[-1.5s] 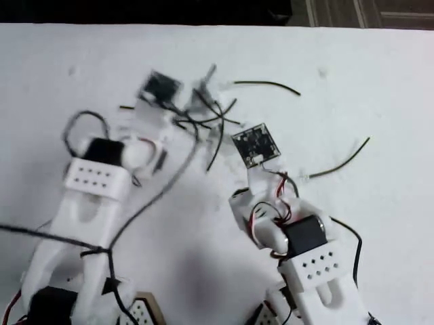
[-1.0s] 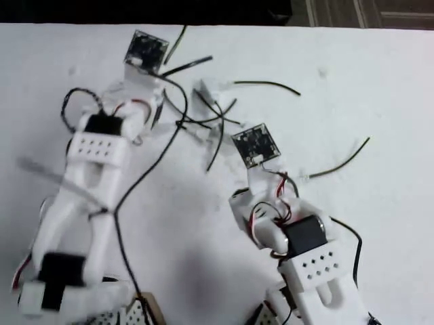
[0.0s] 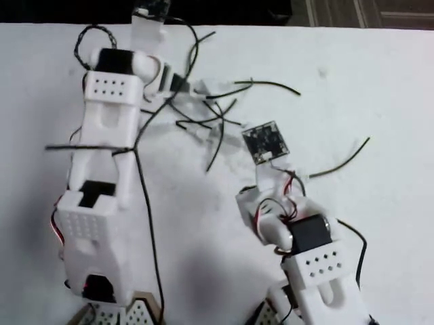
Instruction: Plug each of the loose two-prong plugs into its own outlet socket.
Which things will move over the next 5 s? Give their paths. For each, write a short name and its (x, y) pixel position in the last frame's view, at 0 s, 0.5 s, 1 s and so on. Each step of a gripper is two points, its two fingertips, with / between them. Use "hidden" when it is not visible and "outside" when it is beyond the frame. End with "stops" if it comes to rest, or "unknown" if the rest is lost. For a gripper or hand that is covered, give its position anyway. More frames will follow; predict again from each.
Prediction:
white outlet socket with black lead: (161, 124) (161, 124) (161, 124) (161, 124) (167, 125) (169, 136) (169, 161) (167, 198) (169, 212) (170, 215) (170, 215)
left gripper: (189, 89)/(153, 77) (178, 111)/(146, 89) (168, 133)/(139, 102) (157, 135)/(144, 110) (167, 134)/(158, 114) (161, 149)/(155, 127) (159, 176)/(152, 154) (161, 215)/(150, 194) (156, 205)/(129, 176) (154, 204)/(116, 178) (119, 206)/(64, 201)
right gripper: (244, 189)/(268, 184) (250, 185)/(274, 182) (256, 181)/(279, 179) (253, 186)/(276, 181) (253, 186)/(276, 181) (253, 186)/(276, 181) (253, 186)/(276, 181) (253, 186)/(276, 181) (253, 186)/(276, 181) (253, 186)/(276, 181) (220, 181)/(244, 167)

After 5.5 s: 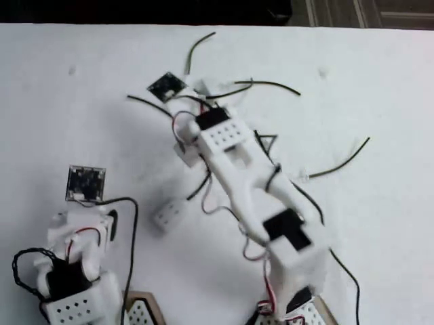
white two-prong plug with black lead: (193, 133) (193, 133) (190, 132) (186, 137) (186, 148) (203, 181) (206, 197) (199, 198) (191, 199) (171, 212) (159, 213)
left gripper: (115, 212)/(58, 216) (115, 213)/(58, 217) (116, 215)/(59, 217) (116, 215)/(59, 217) (116, 215)/(59, 217) (116, 215)/(59, 217) (115, 215)/(58, 218) (109, 215)/(53, 221) (103, 215)/(47, 224) stops
right gripper: (186, 150)/(209, 135) (179, 144)/(201, 129) (187, 138)/(197, 131) (184, 143)/(193, 136) (186, 155)/(195, 148) (203, 189)/(211, 183) (205, 204)/(214, 198) (196, 204)/(205, 198) (186, 204)/(196, 198) (163, 215)/(173, 206) (149, 214)/(161, 206)

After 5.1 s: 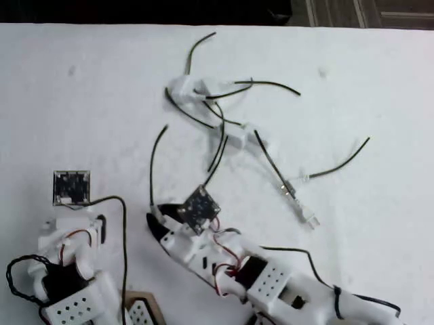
white two-prong plug with black lead: (157, 213) (162, 212) (161, 204) (160, 201) (160, 200) (163, 202) stops
left gripper: (103, 215)/(47, 224) (103, 215)/(47, 224) (103, 215)/(47, 224) (118, 180)/(75, 186) (121, 163)/(82, 169) (103, 174)/(60, 185) (86, 184)/(37, 200) (86, 196)/(36, 211) (88, 199)/(38, 214) (93, 200)/(40, 215) (99, 200)/(42, 215)
right gripper: (147, 213)/(159, 205) (153, 213)/(163, 204) (152, 206)/(163, 198) (150, 202)/(161, 194) (150, 201)/(161, 193) (151, 203)/(163, 196) (152, 205)/(164, 198) (154, 211)/(165, 203) (157, 216)/(166, 206) (158, 214)/(171, 202) (158, 211)/(176, 197)

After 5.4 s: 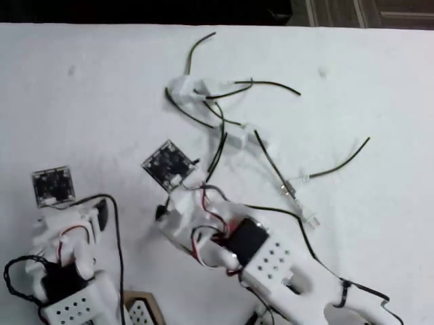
white two-prong plug with black lead: (199, 97) (199, 97) (199, 97) (199, 97) (199, 97) (198, 96) (192, 88) (185, 81) (187, 83) (190, 89) (191, 91)
white outlet socket with black lead: (170, 215) (170, 215) (171, 214) (171, 212) (170, 209) (165, 189) (148, 137) (128, 107) (131, 111) (141, 112) (143, 109)
white two-prong plug with black lead: (166, 203) (166, 203) (165, 203) (167, 198) (171, 191) (162, 170) (139, 122) (118, 93) (111, 95) (119, 100) (125, 100)
left gripper: (104, 200)/(44, 216) (138, 215)/(88, 212) (171, 231)/(132, 207) (177, 228)/(147, 204) (175, 222)/(154, 201) (169, 201)/(152, 185) (155, 152)/(135, 141) (139, 121)/(117, 115) (146, 117)/(115, 107) (161, 115)/(127, 95) (172, 121)/(136, 93)
right gripper: (158, 209)/(180, 193) (185, 207)/(209, 194) (212, 205)/(238, 195) (225, 201)/(252, 193) (235, 196)/(262, 189) (249, 190)/(276, 186) (258, 185)/(285, 183) (258, 185)/(285, 183) (258, 185)/(285, 183) (257, 185)/(284, 183) (254, 185)/(281, 181)

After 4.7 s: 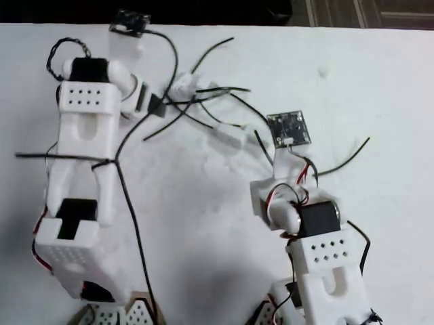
white outlet socket with black lead: (229, 135) (229, 135) (229, 135) (229, 135) (229, 132) (228, 138) (222, 166) (215, 194) (211, 212) (210, 213) (219, 209)
left gripper: (165, 112)/(132, 88) (176, 126)/(138, 96) (158, 151)/(124, 128) (144, 183)/(110, 166) (146, 204)/(113, 185) (146, 209)/(113, 189) (144, 208)/(111, 189) (142, 207)/(110, 190) stops
right gripper: (257, 185)/(284, 183) (252, 185)/(279, 181) (232, 176)/(256, 166) (214, 158)/(238, 145) (211, 143)/(232, 131) (222, 150)/(237, 137) (221, 178)/(232, 162) (221, 205)/(228, 187) (219, 222)/(225, 203) (217, 223)/(224, 204) (218, 220)/(231, 199)

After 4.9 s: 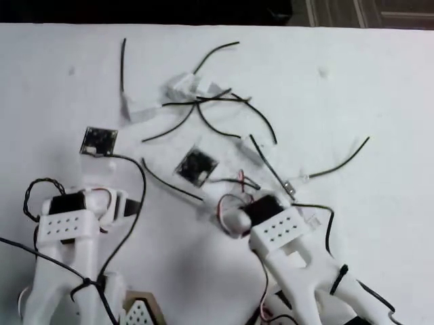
white outlet socket with black lead: (219, 209) (219, 210) (211, 225) (211, 225) (211, 225) (211, 225) (211, 186) (185, 178) (175, 181) (175, 188) (183, 198)
left gripper: (140, 207)/(108, 190) (140, 207)/(108, 190) (140, 207)/(108, 190) (153, 198)/(123, 170) (168, 208)/(155, 173) (175, 204)/(173, 180) (169, 200)/(167, 192) (151, 207)/(147, 199) (149, 205)/(127, 187) (155, 202)/(123, 177) (169, 201)/(141, 175)
right gripper: (217, 220)/(231, 199) (220, 218)/(235, 199) (213, 218)/(237, 200) (263, 200)/(288, 195) (283, 199)/(309, 199) stops

